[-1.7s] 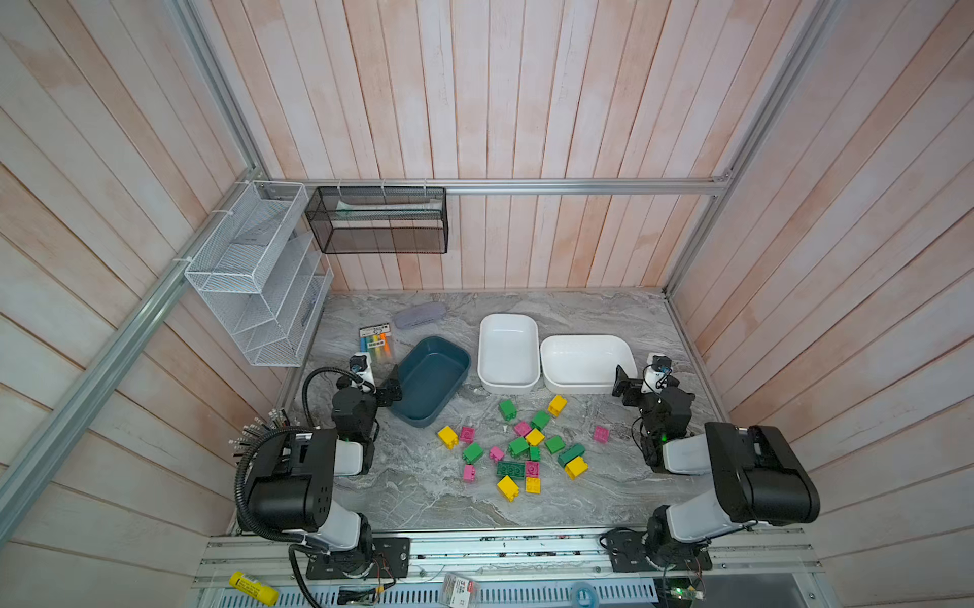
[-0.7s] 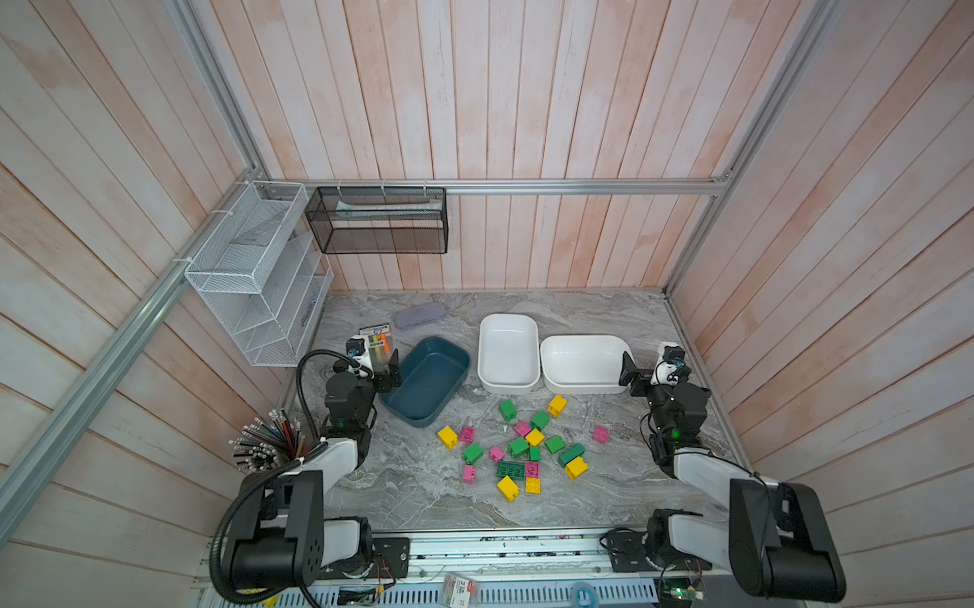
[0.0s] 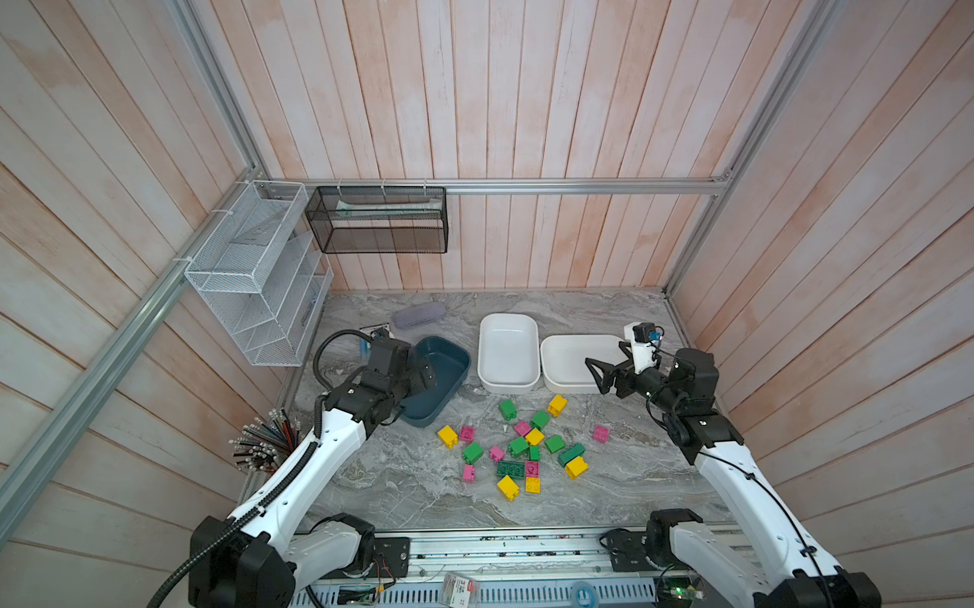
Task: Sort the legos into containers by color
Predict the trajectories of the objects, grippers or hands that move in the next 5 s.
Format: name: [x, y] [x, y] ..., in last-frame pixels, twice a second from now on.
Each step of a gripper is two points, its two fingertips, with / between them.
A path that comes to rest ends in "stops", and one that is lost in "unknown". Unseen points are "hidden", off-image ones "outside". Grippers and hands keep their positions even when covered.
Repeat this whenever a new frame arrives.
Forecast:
yellow lego brick: [447, 436] hidden hidden hidden hidden hidden hidden [423, 385] hidden [423, 385] [423, 385]
robot's left gripper: [391, 381]/[428, 367] [425, 433]/[456, 415] [436, 447]/[458, 431] [439, 441]/[455, 429] [442, 439]/[452, 432] [442, 378]/[454, 373] [415, 378]/[427, 376] [413, 377]/[440, 376] [456, 397]/[490, 402] [460, 427]/[486, 432] [461, 430]/[477, 433]
robot's right gripper: [587, 360]/[618, 346] [553, 407]/[573, 383] [545, 417]/[564, 391] [545, 417]/[565, 391] [545, 418]/[565, 393] [544, 411]/[564, 386] [541, 408]/[561, 385] [541, 408]/[560, 385] [541, 408]/[560, 384] [545, 411]/[565, 387] [547, 413]/[567, 389]

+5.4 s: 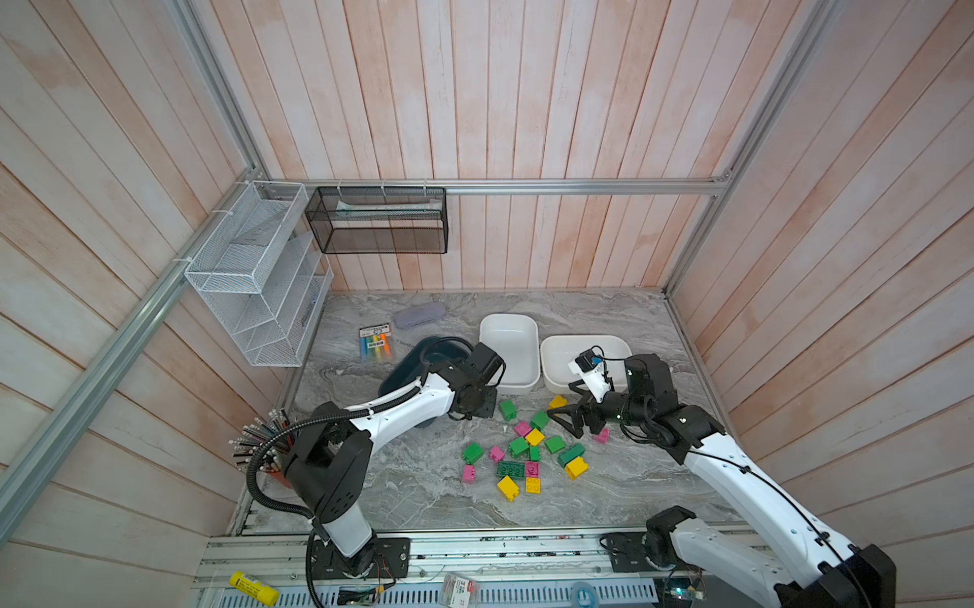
green lego brick: [472, 453] [472, 453] [472, 453] [472, 453] [472, 453] hidden hidden hidden hidden [562, 372] [563, 375]
robot's left gripper: [475, 404]/[487, 406] [496, 346]/[507, 347] [491, 347]/[509, 351] [490, 334]/[520, 342] [463, 434]/[488, 447] [467, 442]/[486, 455] [469, 450]/[476, 456] [500, 397]/[511, 403] [557, 357]/[567, 360] [557, 351]/[578, 357] [521, 350]/[554, 358]
robot's right gripper: [549, 412]/[569, 388] [552, 401]/[574, 378] [557, 395]/[580, 373] [558, 394]/[581, 373] [559, 398]/[581, 375] [561, 403]/[582, 381] [563, 405]/[585, 383] [569, 398]/[592, 377] [590, 380]/[619, 365] stops

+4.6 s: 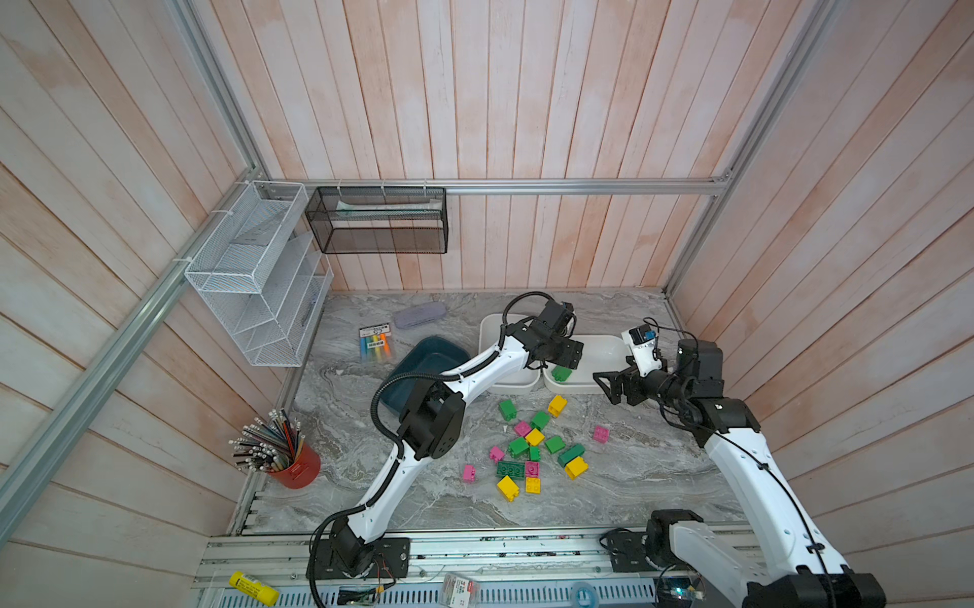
pink lego brick: [469, 473] hidden hidden hidden hidden hidden hidden hidden [502, 337] stops
robot's left gripper: [554, 347]/[581, 355] [508, 369]/[542, 375] [460, 465]/[488, 467] [460, 473]/[479, 475] [467, 472]/[476, 473] [502, 371]/[512, 372] [502, 331]/[510, 332] [496, 330]/[511, 333] [504, 331]/[530, 335] [495, 404]/[522, 402] [498, 410]/[523, 405]

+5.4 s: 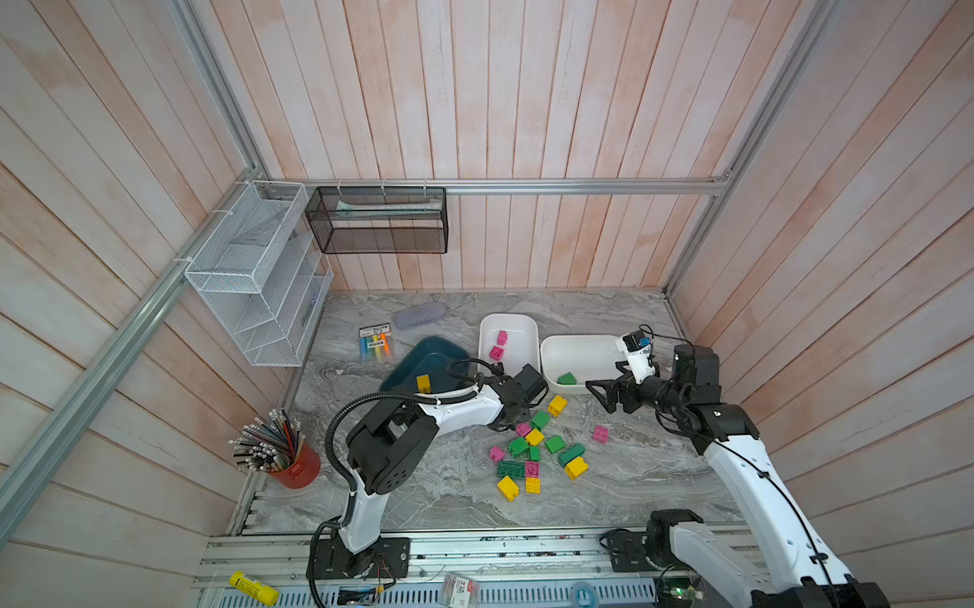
robot's left gripper: [499, 416]/[519, 411] [499, 412]/[510, 409] [517, 402]/[530, 402] [561, 351]/[572, 352] [555, 354]/[570, 356] [550, 347]/[578, 353] [497, 423]/[524, 434] [483, 442]/[507, 455] [481, 446]/[508, 447] [488, 460]/[506, 456] [483, 457]/[499, 453]
robot's right gripper: [587, 383]/[615, 366] [587, 383]/[615, 367] [583, 386]/[609, 368] [585, 382]/[609, 366] [586, 381]/[610, 367] [586, 380]/[610, 365] [583, 384]/[607, 368] [575, 392]/[597, 375] stops

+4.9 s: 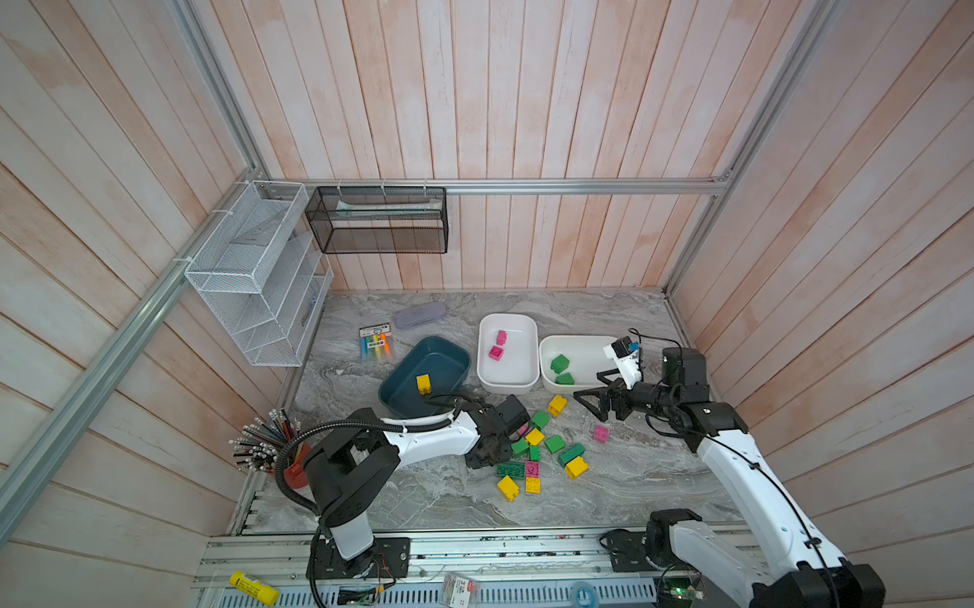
robot's left gripper: [484, 458]/[500, 454] [482, 449]/[503, 444] [484, 448]/[503, 440] [486, 447]/[496, 442] [486, 429]/[495, 427] [492, 354]/[502, 354] [492, 329]/[500, 331] [484, 329]/[503, 332] [501, 362]/[530, 368] [500, 421]/[526, 433] [509, 418]/[530, 432]

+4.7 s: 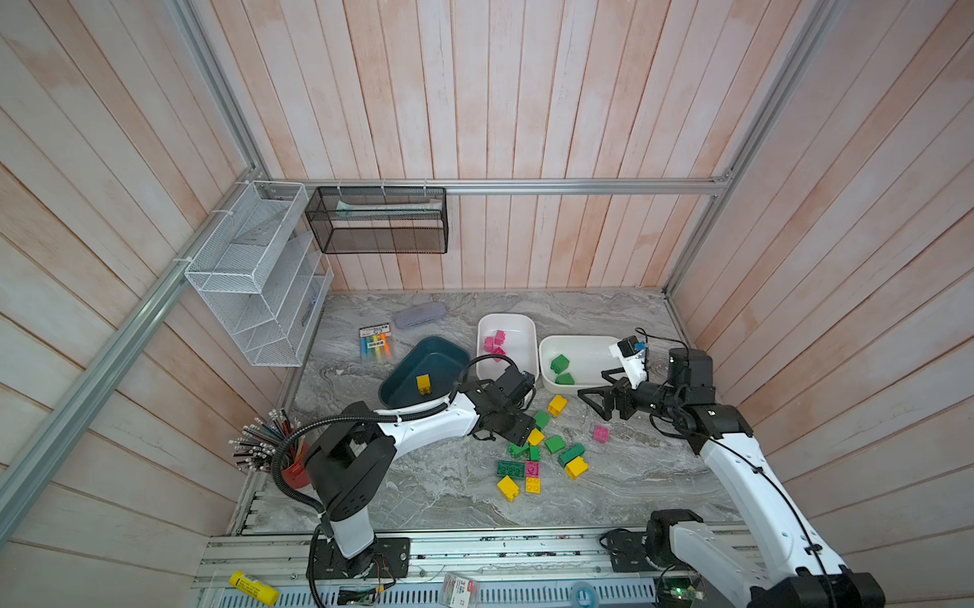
robot's left gripper: [506, 419]/[529, 432] [509, 420]/[529, 434] [511, 415]/[527, 427] [511, 419]/[521, 426] [522, 362]/[533, 368] [506, 338]/[517, 341] [506, 327]/[530, 333] [509, 384]/[536, 396] [504, 435]/[530, 449] [508, 441]/[524, 452] [507, 443]/[521, 453]

